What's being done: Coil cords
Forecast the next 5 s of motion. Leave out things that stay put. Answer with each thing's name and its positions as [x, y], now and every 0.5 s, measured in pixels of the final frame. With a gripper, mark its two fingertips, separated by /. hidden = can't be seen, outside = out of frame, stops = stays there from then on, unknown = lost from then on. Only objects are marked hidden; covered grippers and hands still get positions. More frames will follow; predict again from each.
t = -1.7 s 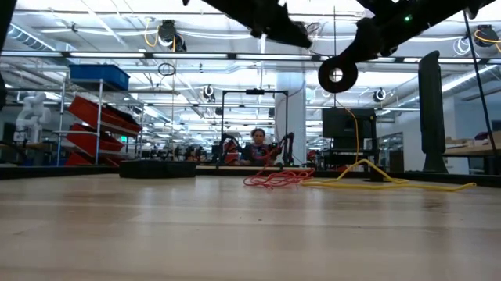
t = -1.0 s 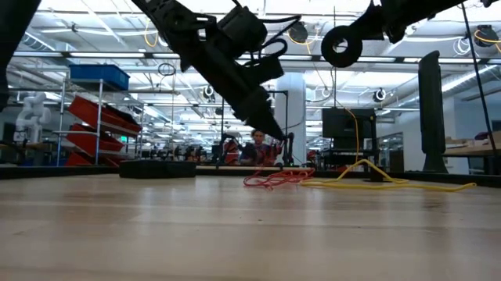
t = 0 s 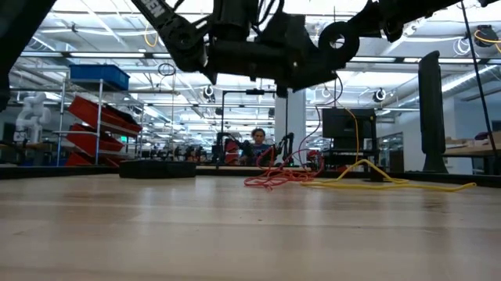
black spool: [339, 41] [337, 45] [335, 44] [329, 43] [329, 48] [337, 67] [341, 71] [339, 53] [337, 40] [320, 28] [316, 49]
robot's left gripper: [337, 74]/[345, 64] [331, 85]/[340, 77] [330, 73]/[339, 66] [337, 71]/[337, 71] [344, 60]/[344, 60] [342, 58]/[343, 58] [317, 67]/[317, 67] [315, 65]/[315, 65] [299, 84]/[299, 84] [322, 97]/[322, 97] [343, 84]/[343, 84]
robot's right gripper: [338, 33]/[338, 33] [336, 36]/[336, 36] [333, 34]/[333, 34] [328, 34]/[328, 34] [325, 45]/[325, 45] [327, 67]/[327, 67] [342, 57]/[342, 57] [335, 36]/[335, 36] [336, 18]/[336, 18] [313, 2]/[313, 2] [312, 36]/[312, 36]

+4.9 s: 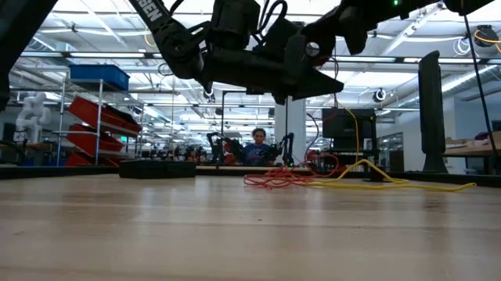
black spool: [314, 47] [325, 59] [335, 71] [344, 78] [347, 62] [349, 50] [356, 48] [371, 36] [361, 33] [346, 32] [336, 31]
red cord: [294, 168] [293, 165] [292, 163] [291, 161] [286, 165] [282, 168] [284, 167] [285, 166] [285, 163] stops
robot's left gripper: [341, 86]/[341, 86] [354, 68]/[354, 68] [340, 50]/[340, 50] [302, 62]/[302, 62] [282, 100]/[282, 100] [303, 120]/[303, 120] [316, 91]/[314, 86] [309, 96]/[307, 92] [318, 43]/[319, 36] [324, 28]/[326, 21] [325, 26]/[326, 23]
robot's right gripper: [312, 29]/[312, 29] [319, 58]/[319, 58] [328, 61]/[328, 61] [340, 62]/[340, 62] [343, 39]/[343, 39] [343, 35]/[343, 35] [351, 41]/[351, 41] [365, 24]/[365, 24] [359, 22]/[359, 22] [337, 20]/[337, 20] [328, 15]/[328, 15]

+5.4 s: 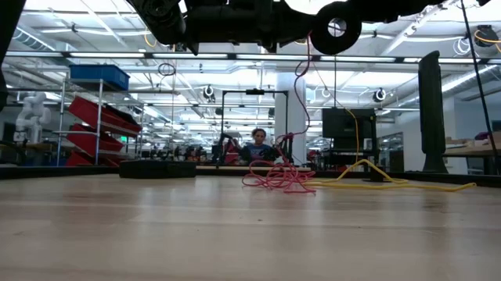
black spool: [336, 29] [330, 42] [316, 52] [316, 39] [319, 27] [321, 25] [321, 29] [320, 34] [318, 38] [315, 43] [311, 50]
red cord: [283, 160] [283, 162] [281, 163] [281, 162] [281, 161] [280, 161] [281, 162] [281, 162] [283, 164] [285, 167] [290, 169]
robot's left gripper: [325, 24]/[325, 24] [322, 37]/[322, 37] [308, 46]/[308, 46] [306, 33]/[306, 33] [310, 20]/[310, 20] [312, 17]/[312, 17] [312, 25]/[312, 25] [312, 26]/[312, 26] [312, 24]/[312, 24] [312, 25]/[312, 25] [304, 43]/[304, 43]
robot's right gripper: [328, 15]/[328, 15] [335, 23]/[335, 23] [353, 36]/[352, 36] [331, 51]/[330, 53] [306, 62]/[306, 64] [280, 65]/[281, 68] [286, 91]/[287, 92] [298, 77]/[299, 79] [285, 82]/[286, 84] [289, 99]/[289, 99] [333, 137]/[333, 137]

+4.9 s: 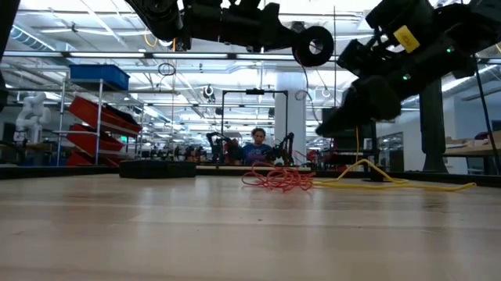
black spool: [313, 46] [308, 55] [311, 52] [310, 57] [306, 70] [301, 81] [299, 79] [301, 70] [302, 58] [303, 45] [298, 35]
red cord: [287, 169] [309, 167] [325, 165] [326, 162] [321, 160] [316, 158] [299, 161] [286, 165] [284, 166] [284, 166] [289, 166]
robot's left gripper: [305, 39]/[305, 39] [301, 49]/[301, 49] [303, 45]/[303, 45] [304, 56]/[304, 56] [301, 66]/[301, 66] [297, 71]/[297, 71] [293, 70]/[293, 70] [293, 65]/[293, 65] [294, 51]/[294, 51] [294, 40]/[294, 40] [291, 27]/[291, 27]
robot's right gripper: [320, 132]/[320, 132] [377, 138]/[377, 138] [379, 123]/[379, 123] [373, 106]/[373, 106] [353, 73]/[353, 73] [338, 50]/[338, 50] [305, 44]/[305, 44] [276, 76]/[276, 76] [274, 74]/[274, 74] [280, 83]/[280, 83] [301, 107]/[301, 107]

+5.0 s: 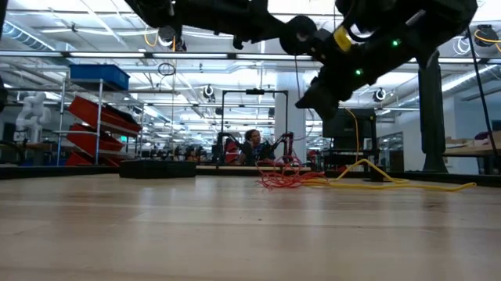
black spool: [298, 35] [287, 59] [291, 67] [300, 71] [301, 66] [301, 59] [305, 41] [297, 14] [282, 33] [272, 66] [277, 74]
red cord: [289, 166] [300, 165] [298, 165] [294, 165] [295, 165] [298, 165] [297, 164] [295, 156] [297, 155] [304, 152] [305, 151]
robot's left gripper: [291, 27]/[291, 27] [280, 51]/[280, 51] [287, 79]/[287, 79] [296, 65]/[296, 65] [295, 59]/[295, 59] [293, 54]/[293, 54] [297, 39]/[297, 39] [290, 12]/[290, 12] [272, 36]/[272, 36] [265, 57]/[265, 57] [274, 67]/[274, 67]
robot's right gripper: [301, 107]/[301, 107] [323, 85]/[323, 85] [309, 64]/[309, 64] [293, 69]/[293, 69] [292, 75]/[292, 75] [292, 77]/[293, 77] [292, 80]/[294, 79] [290, 77]/[292, 76] [291, 79]/[292, 78] [303, 76]/[303, 76] [298, 56]/[298, 56]

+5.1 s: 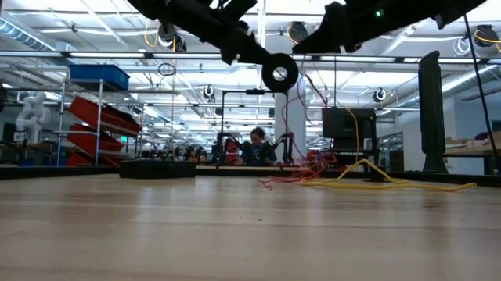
black spool: [279, 73] [288, 60] [288, 44] [293, 30] [297, 16] [275, 0] [277, 3] stops
red cord: [305, 151] [306, 150] [301, 149] [298, 154] [295, 158] [294, 166] [289, 164] [286, 163] [282, 163] stops
robot's left gripper: [277, 63]/[277, 63] [283, 50]/[283, 50] [282, 34]/[282, 34] [288, 17]/[288, 17] [288, 11]/[288, 11] outside outside stops
robot's right gripper: [295, 48]/[295, 48] [278, 33]/[278, 33] [273, 40]/[273, 40] [274, 46]/[274, 46] [288, 85]/[288, 84] [310, 123]/[311, 122] [297, 110]/[298, 108] [277, 84]/[279, 82] [294, 94]/[295, 92] [272, 62]/[277, 63] [267, 56]/[271, 59]

